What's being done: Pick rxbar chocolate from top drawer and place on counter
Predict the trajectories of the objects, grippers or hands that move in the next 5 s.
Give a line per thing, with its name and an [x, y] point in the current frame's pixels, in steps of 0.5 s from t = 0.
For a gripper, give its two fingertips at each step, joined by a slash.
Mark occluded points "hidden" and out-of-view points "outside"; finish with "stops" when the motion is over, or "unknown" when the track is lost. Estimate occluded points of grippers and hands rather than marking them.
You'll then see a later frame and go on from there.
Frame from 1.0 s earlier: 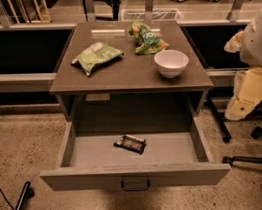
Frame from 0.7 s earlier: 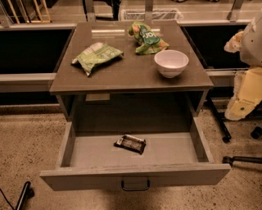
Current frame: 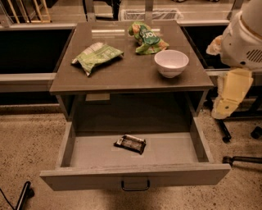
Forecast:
robot gripper with yellow fingers: [217, 117]/[208, 51] [176, 125]/[170, 65] [166, 136]/[160, 79] [155, 147]/[150, 93] [146, 147]/[142, 100] [138, 149]/[137, 111] [128, 149]/[129, 121] [125, 154]/[127, 129] [130, 155]/[132, 132] [134, 152]/[134, 135] [138, 150]/[137, 137]

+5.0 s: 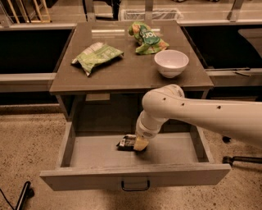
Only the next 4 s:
black chocolate rxbar: [131, 143] [129, 128] [130, 109] [130, 89] [126, 70] [123, 61] [124, 66] [125, 74] [124, 75]
robot gripper with yellow fingers: [138, 150]/[137, 137] [136, 137]/[135, 122] [138, 116]/[135, 100] [139, 95]/[134, 79] [136, 76]/[131, 62] [132, 69]/[129, 54] [130, 66]/[128, 47] [130, 69]/[129, 41] [134, 76]/[130, 33]

